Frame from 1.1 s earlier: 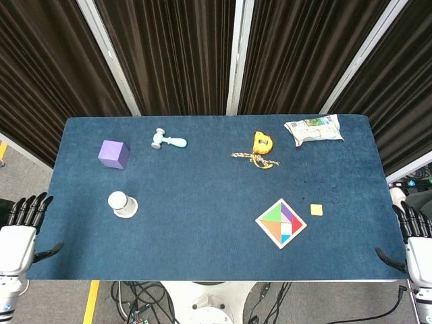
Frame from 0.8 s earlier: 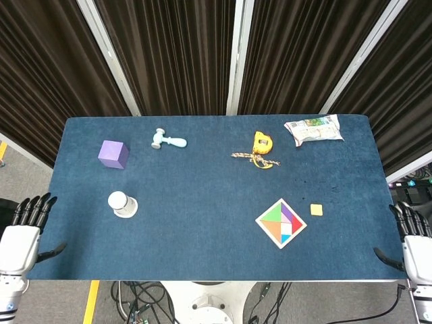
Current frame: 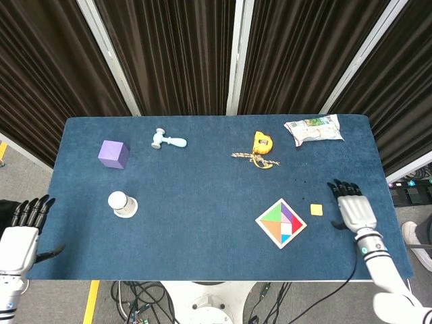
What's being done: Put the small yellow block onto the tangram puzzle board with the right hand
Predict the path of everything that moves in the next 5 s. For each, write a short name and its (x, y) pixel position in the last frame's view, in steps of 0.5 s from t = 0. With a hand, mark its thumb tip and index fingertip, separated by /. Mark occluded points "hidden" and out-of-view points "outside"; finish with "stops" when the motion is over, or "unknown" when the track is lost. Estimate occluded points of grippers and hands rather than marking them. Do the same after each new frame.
small yellow block: (317, 210) (317, 210) (317, 210) (312, 212) (304, 213) (296, 225) (292, 225) (287, 229) stops
right robot hand: (331, 222)/(327, 183) (319, 218)/(314, 188) (317, 217)/(313, 202) (313, 219)/(308, 205) (305, 220)/(298, 206) (300, 232)/(290, 219) (294, 232)/(288, 219) (288, 236)/(282, 222) (289, 238)/(284, 224) (289, 235)/(285, 222) (289, 234)/(284, 218)

